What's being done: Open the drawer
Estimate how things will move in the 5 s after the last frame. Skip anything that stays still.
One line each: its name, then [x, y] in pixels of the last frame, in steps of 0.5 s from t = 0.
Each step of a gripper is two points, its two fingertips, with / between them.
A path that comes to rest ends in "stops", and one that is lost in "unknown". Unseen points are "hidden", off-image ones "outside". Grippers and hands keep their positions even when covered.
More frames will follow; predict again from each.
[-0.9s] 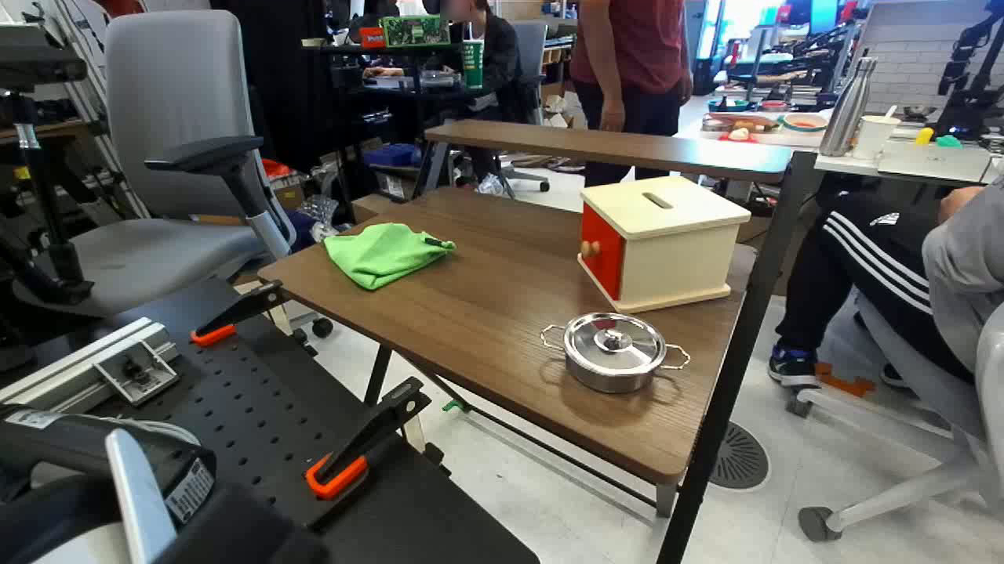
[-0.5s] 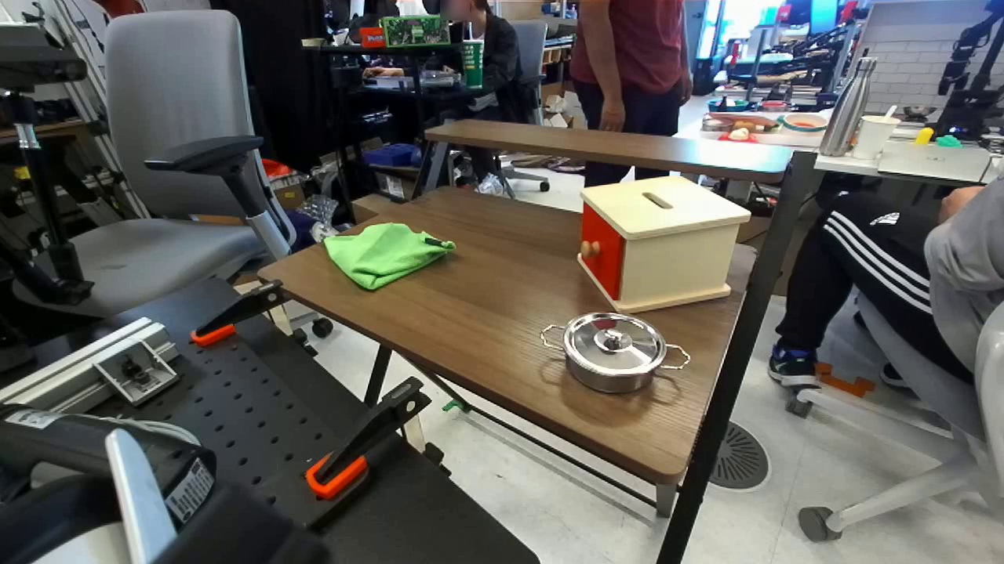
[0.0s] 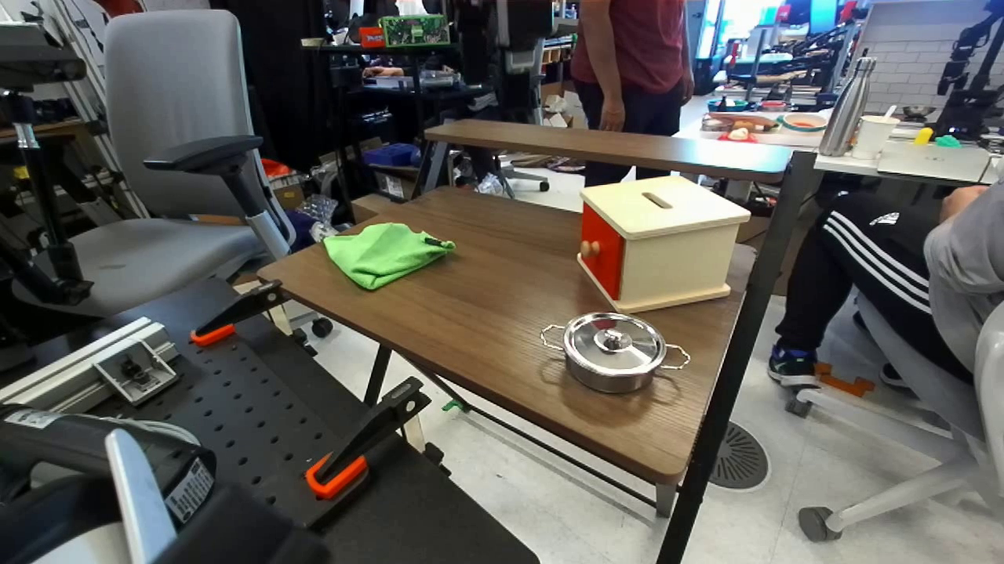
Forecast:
wooden drawer with red front: [648, 244] [648, 244] [648, 244] [648, 244] [648, 244] [648, 244] [648, 244] [648, 244] [643, 245] [631, 247] [618, 250]
gripper: [515, 106]/[478, 84] [503, 210]/[492, 177] [510, 254]/[499, 222] [547, 244]/[532, 214] [573, 247]/[559, 216] [588, 257]/[573, 226] [591, 265]/[576, 236] [589, 265]/[583, 253] [589, 265]/[585, 256] [568, 267]/[562, 259] [549, 271]/[544, 262]

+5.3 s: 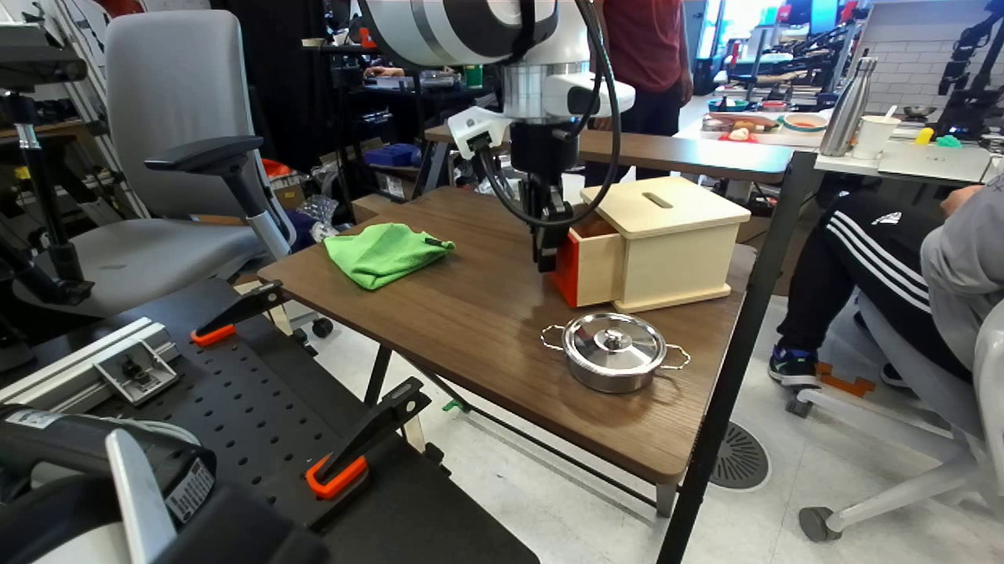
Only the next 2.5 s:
gripper: [547, 272]/[542, 263] [539, 274]/[534, 266] [528, 279]/[521, 269] [498, 306]/[483, 282] [497, 288]/[479, 262] [463, 207]/[436, 183]

